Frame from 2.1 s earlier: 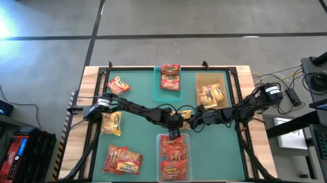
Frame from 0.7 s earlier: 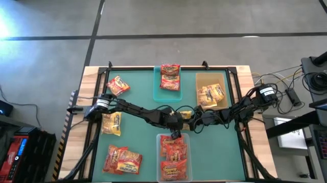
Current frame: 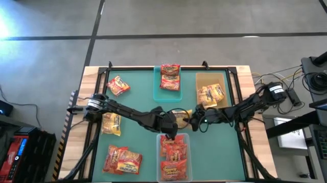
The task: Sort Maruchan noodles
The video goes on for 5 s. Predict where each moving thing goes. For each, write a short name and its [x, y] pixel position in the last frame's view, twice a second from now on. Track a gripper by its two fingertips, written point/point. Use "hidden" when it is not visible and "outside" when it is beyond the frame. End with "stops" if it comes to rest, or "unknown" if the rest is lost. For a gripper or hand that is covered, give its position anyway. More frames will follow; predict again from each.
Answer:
yellow noodle packet: [182, 119] [185, 106] [197, 87] [207, 77] [209, 77] [207, 79] stops
robot's left gripper: [169, 120]/[170, 122] [167, 120]/[168, 123] [167, 118]/[169, 120] [167, 116]/[169, 118] [167, 116]/[169, 118] [167, 116]/[169, 118] [167, 116]/[169, 118] [164, 113]/[165, 115] [159, 100]/[160, 102] [157, 92]/[158, 94] [151, 87]/[152, 89]
robot's right gripper: [183, 119]/[184, 117] [186, 108]/[187, 106] [198, 89]/[200, 87] [208, 80]/[211, 77] [207, 81]/[210, 79] [208, 79]/[211, 76] [213, 73]/[218, 70] [201, 79]/[205, 77] [195, 90]/[197, 87] [193, 100]/[194, 95] [194, 101]/[197, 97]

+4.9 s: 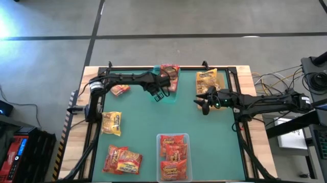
teal plastic bin: [165, 84] [163, 85] [164, 85] [169, 85] [175, 86] [175, 86] [175, 85] [173, 85] stops
robot's left gripper: [152, 88]/[153, 90] [147, 85]/[148, 87] [143, 96]/[145, 97] [152, 93]/[153, 94] [151, 91]/[153, 92] [154, 88]/[156, 89] [156, 96]/[158, 98] [151, 95]/[152, 97] [127, 86]/[129, 87] [115, 89]/[117, 89] [114, 91]/[117, 91]
robot's right gripper: [194, 101]/[196, 97] [195, 99]/[197, 95] [193, 103]/[196, 99] [191, 106]/[193, 102] [189, 106]/[192, 102] [187, 98]/[191, 93] [186, 93]/[190, 88] [187, 89]/[191, 85] [188, 91]/[192, 87] [187, 96]/[191, 91] [187, 96]/[191, 91]

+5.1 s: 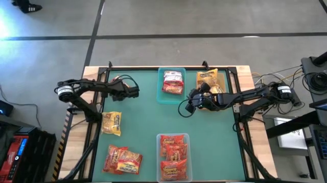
red and cream noodle packet: [120, 86] [119, 86] hidden hidden [131, 101] [130, 101] [128, 101] [127, 100] [127, 100] [129, 100] [142, 105]
robot's left gripper: [115, 90]/[117, 90] [117, 90]/[119, 90] [129, 100]/[131, 101] [140, 98]/[143, 100] [125, 99]/[127, 99] [131, 95]/[133, 95] [146, 106]/[148, 107] [139, 105]/[141, 106] [132, 98]/[134, 98] [123, 100]/[125, 100] [140, 103]/[142, 104]

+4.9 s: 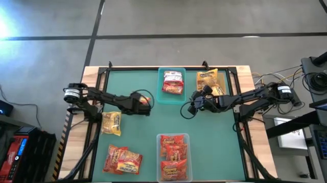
red and cream noodle packet: [140, 104] [152, 112] [157, 115] [157, 115] [158, 113] [163, 111] [165, 110] [165, 110] [165, 110] [167, 111] [166, 117]
robot's left gripper: [135, 102]/[137, 103] [152, 115]/[154, 116] [155, 119]/[156, 120] [147, 120]/[149, 121] [147, 116]/[148, 118] [155, 115]/[156, 117] [160, 120]/[162, 122] [161, 116]/[162, 118] [162, 113]/[163, 115] [163, 109]/[165, 110] [163, 120]/[165, 121]
robot's right gripper: [190, 98]/[193, 94] [190, 98]/[193, 94] [183, 111]/[185, 106] [182, 110]/[185, 106] [179, 111]/[182, 107] [177, 113]/[180, 108] [178, 122]/[180, 117] [185, 116]/[188, 111] [184, 119]/[187, 114] stops

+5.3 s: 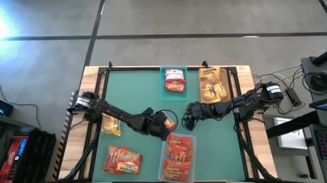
red and cream noodle packet: [164, 123] [163, 121] [163, 121] [163, 121] [164, 122] [166, 121] [169, 120] stops
robot's left gripper: [163, 119]/[165, 121] [154, 123]/[156, 125] [155, 123]/[157, 125] [155, 124]/[157, 126] [158, 124]/[160, 126] [153, 125]/[155, 126] [160, 119]/[161, 121] [164, 119]/[165, 121] [164, 122]/[165, 124] [162, 123]/[164, 125] [161, 124]/[163, 126]
robot's right gripper: [182, 119]/[184, 115] [179, 121]/[180, 117] [179, 124]/[180, 119] [178, 118]/[180, 113] [180, 117]/[182, 112] [183, 115]/[185, 110] [184, 114]/[186, 109] [183, 116]/[186, 110] [180, 118]/[183, 112] [176, 118]/[179, 113] [172, 120]/[174, 115]

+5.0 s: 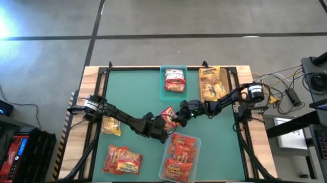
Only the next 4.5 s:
red and cream noodle packet: [170, 118] [169, 117] [169, 117] [170, 117] [170, 108] [173, 100] [176, 93] [177, 90] stops
yellow noodle packet: [111, 124] [111, 124] [111, 124] [111, 124] [111, 124] [111, 124] [111, 124] [111, 124] [111, 124] [119, 123]
robot's left gripper: [161, 124]/[163, 126] [161, 122]/[163, 124] [162, 120]/[164, 121] [159, 115]/[161, 117] [155, 110]/[157, 112] [155, 109]/[157, 110] [155, 111]/[157, 113] [126, 113]/[128, 114] [107, 123]/[109, 124] [106, 127]/[108, 127]
robot's right gripper: [172, 120]/[174, 115] [170, 120]/[171, 116] [170, 118]/[171, 116] [170, 117]/[171, 115] [170, 108]/[171, 105] [176, 85]/[178, 83] [177, 84]/[181, 80] [185, 98]/[186, 93] [184, 110]/[185, 105] [184, 111]/[184, 106]

